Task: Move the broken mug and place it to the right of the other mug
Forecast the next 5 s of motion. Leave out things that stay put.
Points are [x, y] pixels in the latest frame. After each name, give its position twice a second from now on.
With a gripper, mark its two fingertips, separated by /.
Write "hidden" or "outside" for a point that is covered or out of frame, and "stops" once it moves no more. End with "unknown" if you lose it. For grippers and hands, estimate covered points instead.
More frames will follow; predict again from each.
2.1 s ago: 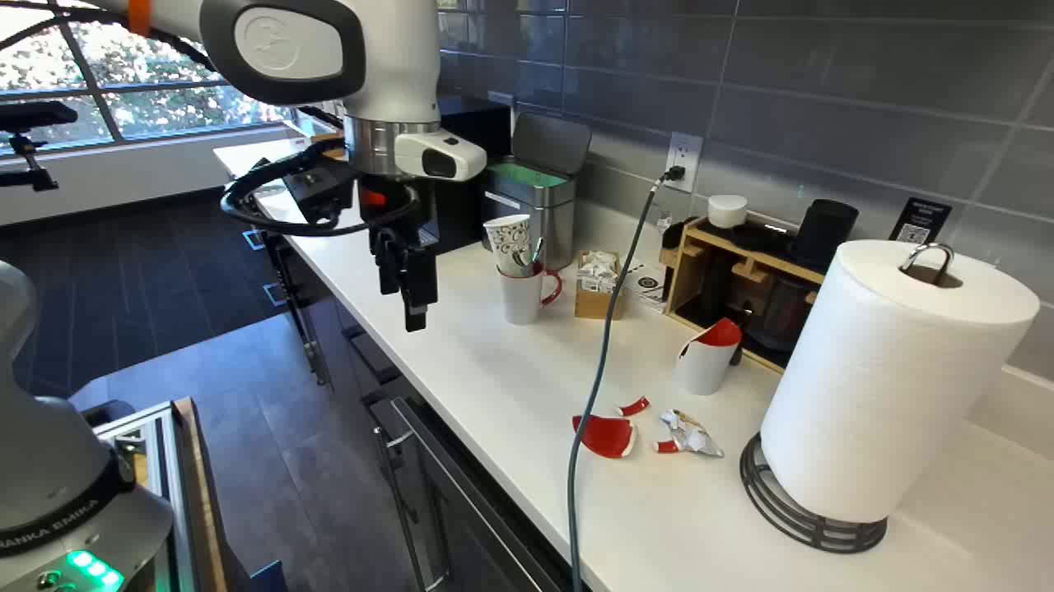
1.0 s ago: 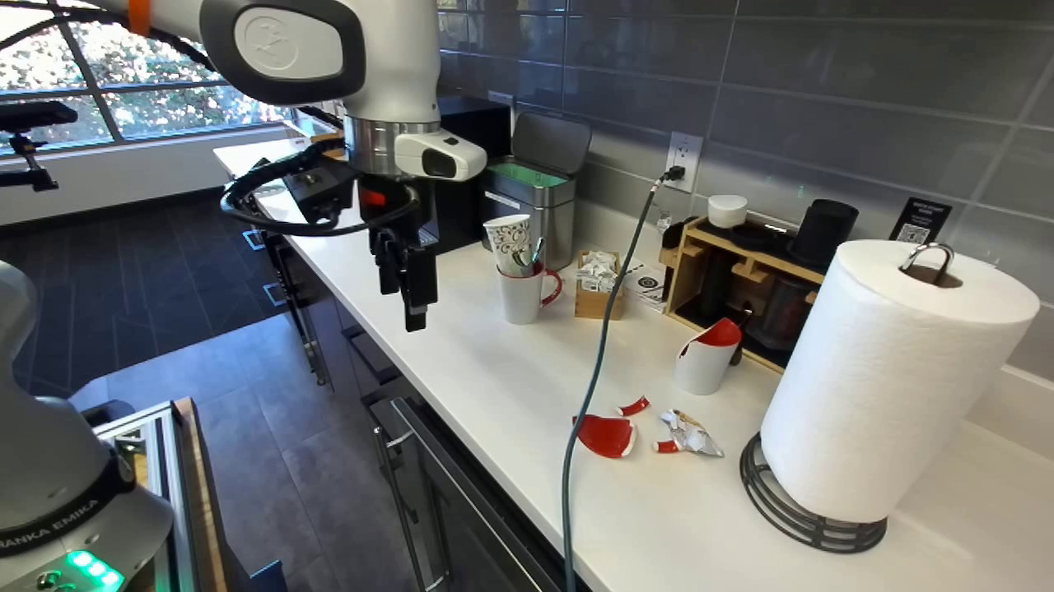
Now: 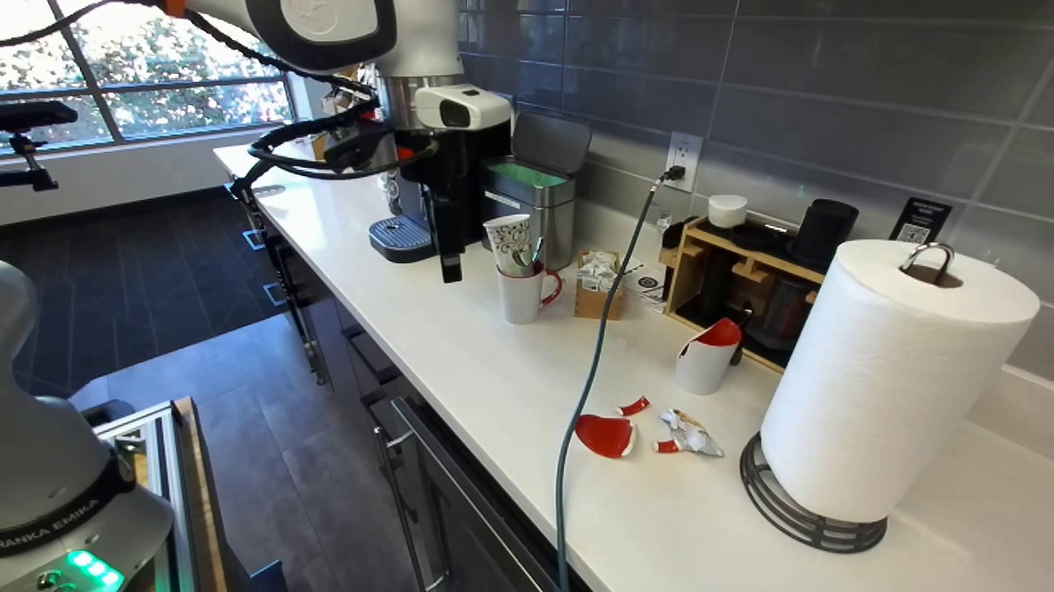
gripper: [453, 282]/[441, 255] [470, 259]/[459, 235] [470, 259]/[459, 236] [532, 272]/[500, 248] [630, 290]/[565, 267] [637, 275]/[570, 254] [676, 234]/[607, 225] [719, 260]/[652, 243] [740, 303]/[675, 279] [747, 306]/[687, 279] [741, 339]/[693, 305]

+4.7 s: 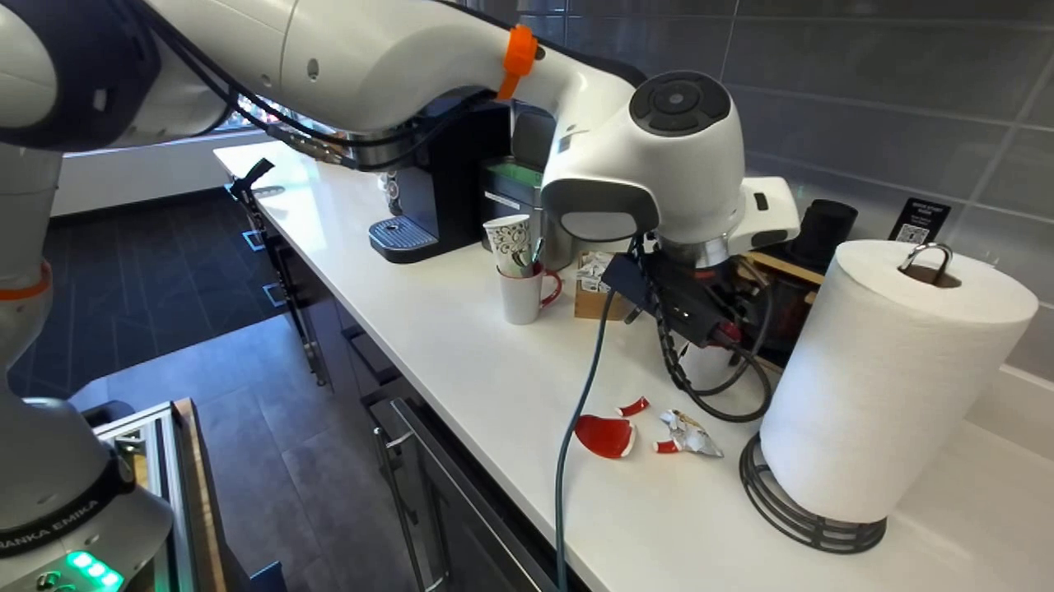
broken white and red mug: [708, 357] [708, 357] [708, 357] [708, 357] [708, 357] [704, 356] [706, 349] [691, 324] [664, 287] [622, 268] [576, 276]
gripper: [740, 320]/[685, 288] [740, 341]/[692, 307] [750, 345]/[700, 311] [753, 344]/[713, 318] [751, 354]/[722, 334] [738, 356]/[727, 348] [721, 348]/[716, 345] [749, 315]/[743, 312] [711, 269]/[705, 267] [646, 245]/[639, 244] [596, 257]/[590, 256]

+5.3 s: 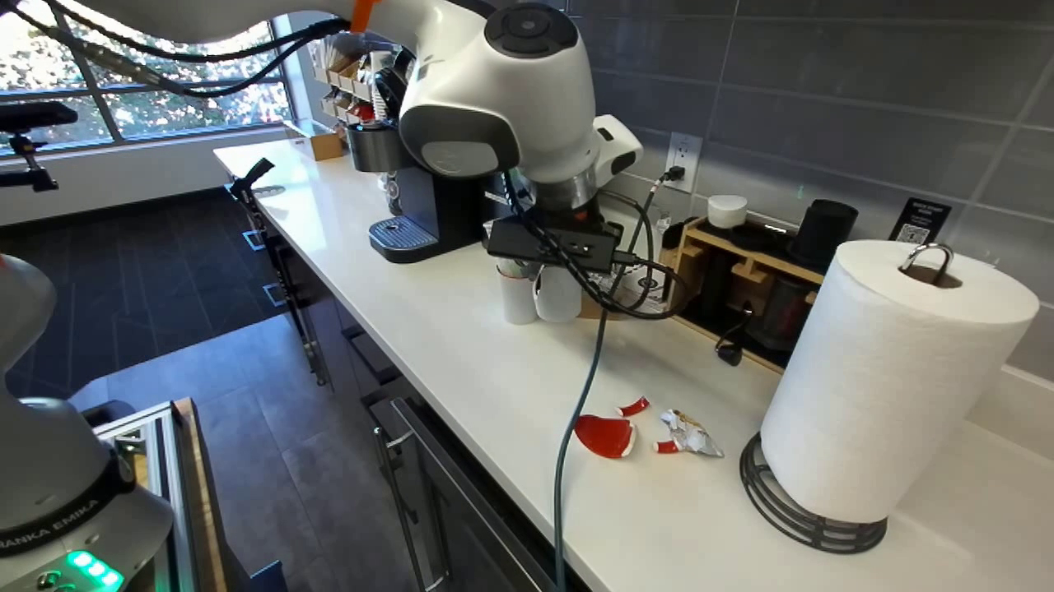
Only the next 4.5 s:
broken white and red mug: [558, 285] [562, 298] [566, 305] [569, 306] [574, 307] [580, 314] [585, 314] stops
gripper: [583, 265]/[577, 264] [584, 278]/[578, 278] [592, 292]/[586, 291] [592, 290]/[587, 289] [598, 293]/[593, 292] [605, 299]/[600, 298] [609, 300]/[604, 299] [613, 302]/[607, 301] [615, 305]/[610, 303] [623, 303]/[606, 299]

